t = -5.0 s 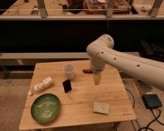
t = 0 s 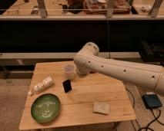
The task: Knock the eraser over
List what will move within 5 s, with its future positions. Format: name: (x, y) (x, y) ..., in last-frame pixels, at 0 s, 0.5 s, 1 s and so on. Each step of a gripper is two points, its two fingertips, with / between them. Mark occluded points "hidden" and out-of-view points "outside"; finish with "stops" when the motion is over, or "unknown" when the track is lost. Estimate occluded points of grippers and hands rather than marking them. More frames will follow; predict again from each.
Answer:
robot's right gripper: (80, 79)/(79, 71) (78, 79)/(77, 71) (77, 80)/(76, 72) (76, 80)/(75, 73) (76, 81)/(75, 73) (76, 81)/(75, 74) stops

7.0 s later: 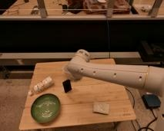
robot's right gripper: (74, 81)/(73, 74) (73, 78)/(73, 77) (71, 81)/(71, 77) (72, 82)/(71, 77) (72, 82)/(71, 78) (71, 83)/(70, 79) (71, 84)/(70, 79) (71, 84)/(70, 80) stops

